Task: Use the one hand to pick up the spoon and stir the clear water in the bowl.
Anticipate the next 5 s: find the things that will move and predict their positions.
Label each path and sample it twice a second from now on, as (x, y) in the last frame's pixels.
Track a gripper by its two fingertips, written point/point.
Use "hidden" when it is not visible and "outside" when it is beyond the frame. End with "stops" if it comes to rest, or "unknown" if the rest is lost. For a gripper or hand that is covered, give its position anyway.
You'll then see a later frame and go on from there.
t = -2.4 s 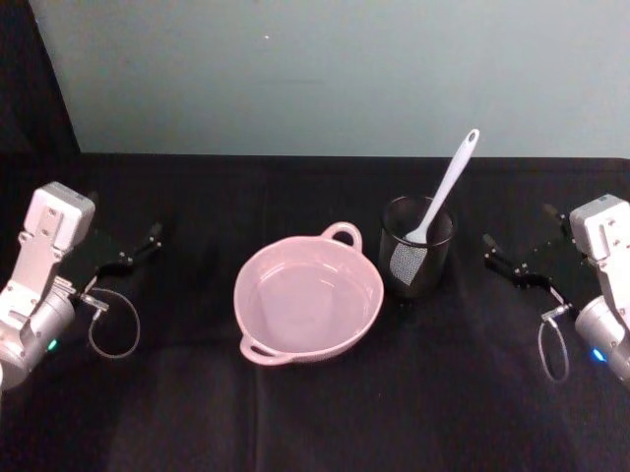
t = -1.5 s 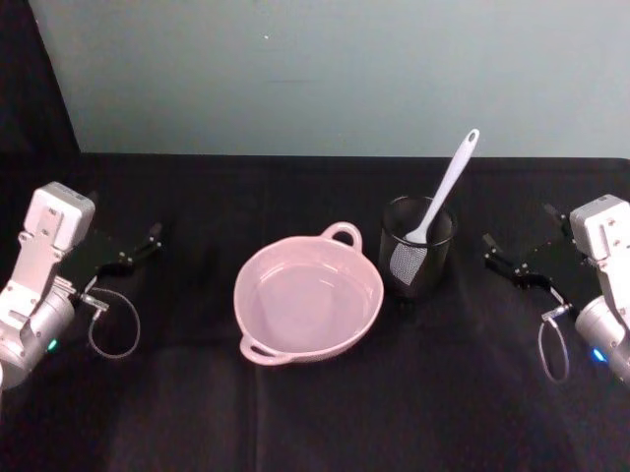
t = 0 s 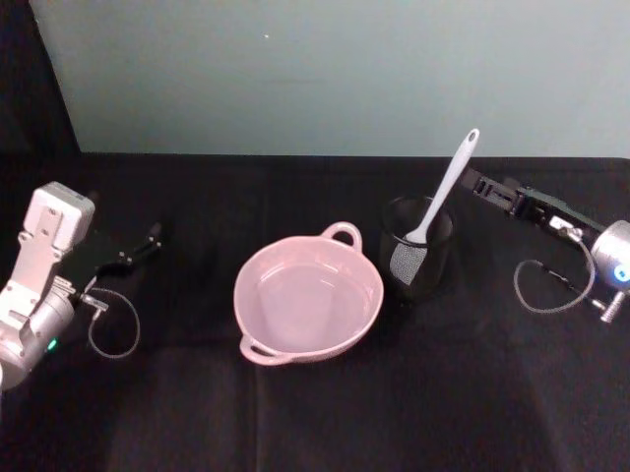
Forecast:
white spatula spoon: (434, 208) (434, 208) (434, 208) (434, 208) (433, 208) (435, 202) (441, 187) (444, 161) (407, 158) (358, 169) (336, 188)
robot's right gripper: (466, 179)/(503, 185) (445, 161)/(482, 170) (433, 150)/(471, 158) (435, 150)/(469, 157) (444, 152)/(460, 155) (451, 154)/(457, 155) (457, 141)/(462, 141) (456, 103)/(462, 101) (435, 46)/(441, 43) (348, 97)/(354, 92) (334, 152)/(338, 145)

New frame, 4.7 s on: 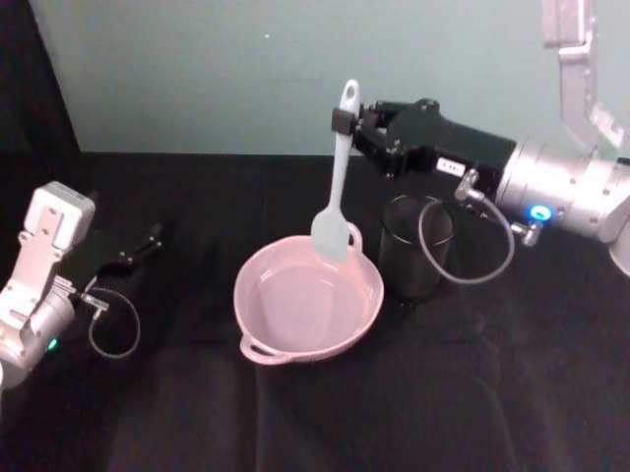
white spatula spoon: (338, 173) (335, 198) (333, 214) (335, 223) (328, 247) (302, 283) (271, 252) (293, 222) (323, 223) (313, 265) (274, 270)
robot's right gripper: (335, 123)/(340, 117) (333, 162)/(337, 155) (329, 170)/(334, 164) (331, 182)/(336, 176) (332, 214)/(336, 207) (296, 246)/(299, 239) (264, 213)/(268, 206) (283, 180)/(288, 174) (313, 186)/(318, 180) (300, 226)/(304, 219) (262, 229)/(267, 222)

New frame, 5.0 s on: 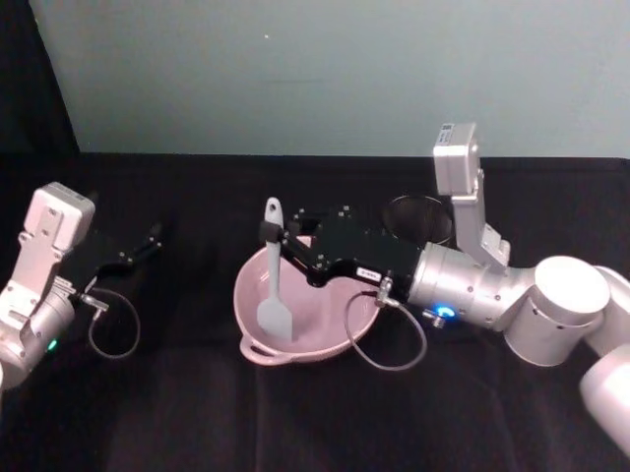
white spatula spoon: (274, 270) (295, 252) (317, 234) (314, 250) (294, 274) (273, 244) (291, 235) (319, 231) (325, 233) (297, 246) (281, 251)
robot's right gripper: (262, 229)/(267, 222) (268, 188)/(273, 182) (304, 177)/(309, 171) (314, 215)/(319, 208) (278, 239)/(283, 232) (257, 203)/(262, 196) (279, 166)/(285, 161) (318, 161)/(323, 156) (322, 202)/(327, 196) (284, 233)/(288, 226) (262, 207)/(267, 201)

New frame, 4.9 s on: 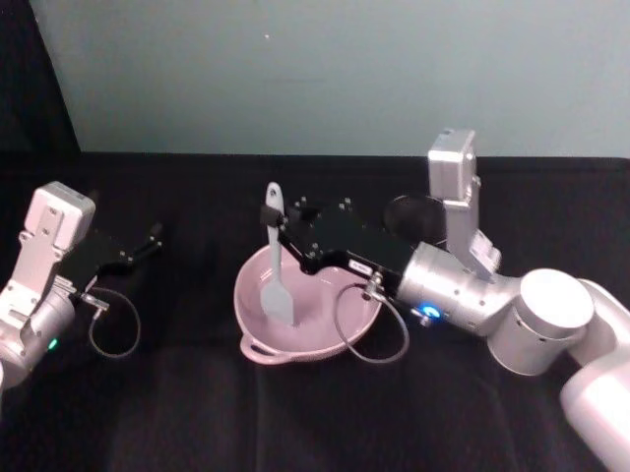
white spatula spoon: (276, 256) (302, 234) (319, 219) (302, 234) (284, 248) (275, 253) (303, 222) (323, 235) (323, 231) (317, 219) (312, 208)
robot's right gripper: (263, 214)/(268, 207) (281, 177)/(286, 171) (320, 179)/(326, 173) (318, 215)/(323, 208) (276, 240)/(280, 233) (255, 211)/(260, 205) (287, 174)/(293, 168) (320, 190)/(325, 184) (280, 230)/(285, 223) (280, 180)/(285, 175) (301, 160)/(308, 155)

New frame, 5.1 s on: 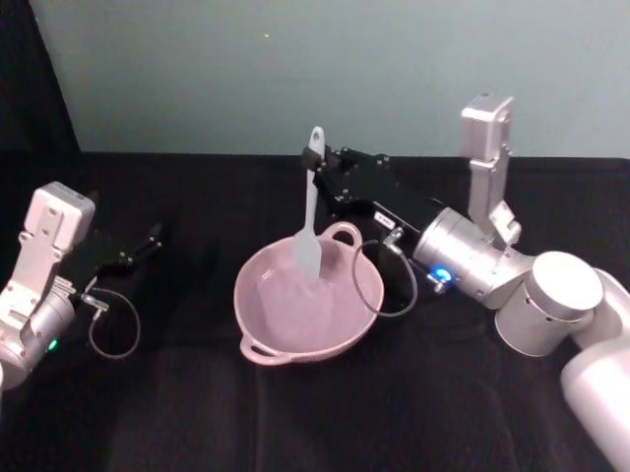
white spatula spoon: (311, 206) (335, 188) (364, 174) (399, 142) (436, 133) (456, 147) (458, 166) (455, 183) (450, 198) (447, 204) (444, 208)
robot's right gripper: (305, 156)/(311, 152) (335, 133)/(341, 129) (372, 111)/(378, 109) (415, 75)/(421, 75) (463, 62)/(469, 64) (486, 87)/(492, 89) (487, 101)/(493, 103) (483, 128)/(488, 130) (476, 143)/(482, 145) (472, 151)/(477, 152) (471, 153)/(476, 155)

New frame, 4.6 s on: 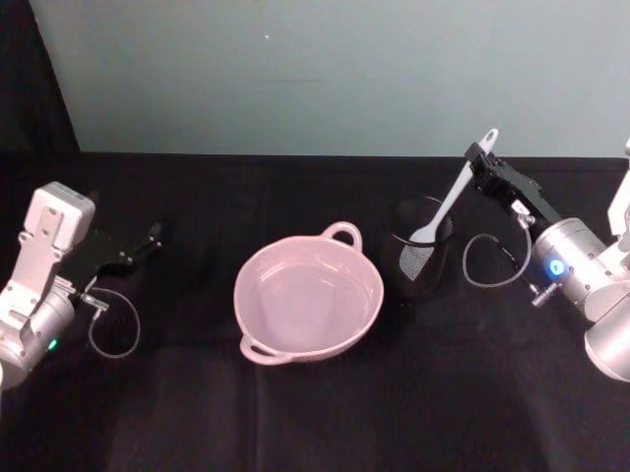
robot's right gripper: (471, 152)/(477, 153) (471, 153)/(476, 155) (460, 148)/(483, 155) (452, 146)/(492, 157) (454, 145)/(494, 156) (477, 149)/(520, 154) (508, 152)/(563, 151) (540, 170)/(598, 174) (530, 195)/(588, 198) stops

